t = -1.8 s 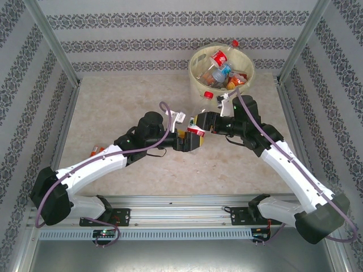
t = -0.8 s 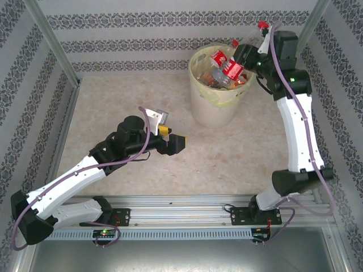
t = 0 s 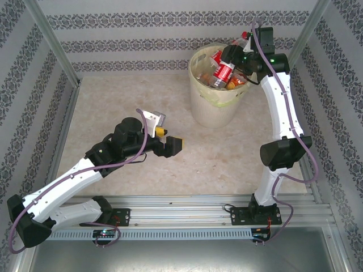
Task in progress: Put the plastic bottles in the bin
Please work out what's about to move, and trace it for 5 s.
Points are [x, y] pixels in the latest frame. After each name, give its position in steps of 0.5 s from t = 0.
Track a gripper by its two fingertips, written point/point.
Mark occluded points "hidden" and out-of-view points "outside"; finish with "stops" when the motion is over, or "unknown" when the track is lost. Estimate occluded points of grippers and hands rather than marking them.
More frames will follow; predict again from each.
clear bottle with red and white label: [228, 64] [226, 68] [225, 72] stops
clear bottle with orange label: hidden hidden hidden [96, 159] [96, 159] [96, 159] [98, 160] [105, 161] [121, 158] [138, 155] [152, 141]
robot's left gripper: [168, 132]/[183, 141] [164, 134]/[180, 142] [144, 130]/[165, 135] [112, 137]/[134, 133] [93, 142]/[115, 139] [87, 148]/[108, 146] [91, 155]/[111, 154] [96, 159]/[112, 157] [105, 161]/[116, 157] [131, 153]/[139, 146] [158, 136]/[165, 130]
robot's right gripper: [225, 56]/[238, 64] [232, 59]/[247, 69] [221, 82]/[238, 86] [213, 115]/[227, 116] [213, 123]/[225, 124] [214, 125]/[227, 126] [216, 126]/[228, 127] [216, 126]/[229, 128] [216, 127]/[229, 129] [213, 133]/[225, 135] [192, 144]/[204, 144]

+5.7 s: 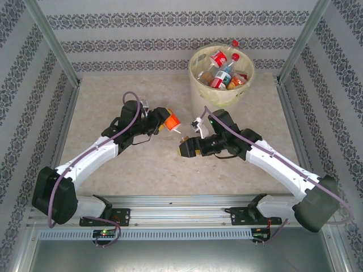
clear bottle with orange label: [173, 123] [175, 124] [178, 124] [177, 123] [178, 121] [193, 103] [228, 66] [229, 58] [226, 58] [219, 60] [215, 65]
robot's left gripper: [166, 122]/[171, 115] [169, 123]/[173, 116] [172, 123]/[176, 116] [172, 123]/[176, 115] [172, 123]/[176, 114] [167, 105]/[174, 98] [155, 102]/[166, 105] [153, 105]/[165, 107] [151, 106]/[163, 107] stops
robot's right gripper: [178, 153]/[189, 152] [177, 150]/[185, 149] [179, 148]/[192, 146] [178, 144]/[186, 143] [180, 143]/[186, 142] [188, 128]/[194, 127] [223, 91]/[231, 92] [221, 77]/[229, 81] [217, 75]/[224, 80] [210, 74]/[217, 80] [208, 71]/[219, 81]

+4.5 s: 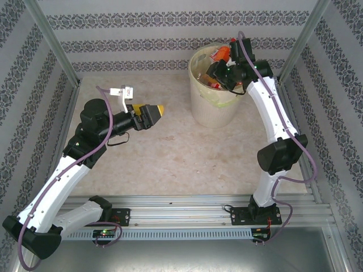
clear bottle with orange label: [219, 60] [215, 65] [211, 70] stops
robot's left gripper: [150, 106]/[163, 108] [150, 107]/[163, 109] [142, 105]/[158, 108] [131, 106]/[151, 110] [115, 129]/[138, 130] [96, 143]/[118, 140] [93, 144]/[114, 139] [94, 142]/[115, 137] [96, 137]/[116, 133] [100, 132]/[120, 129] [102, 132]/[122, 130]
robot's right gripper: [210, 74]/[217, 80] [208, 71]/[219, 81] [217, 70]/[237, 78] [237, 101]/[261, 102] [241, 130]/[263, 133] [244, 133]/[265, 137] [242, 129]/[263, 133] [251, 126]/[272, 132] [244, 122]/[263, 125] [238, 122]/[258, 124] [239, 122]/[258, 124]

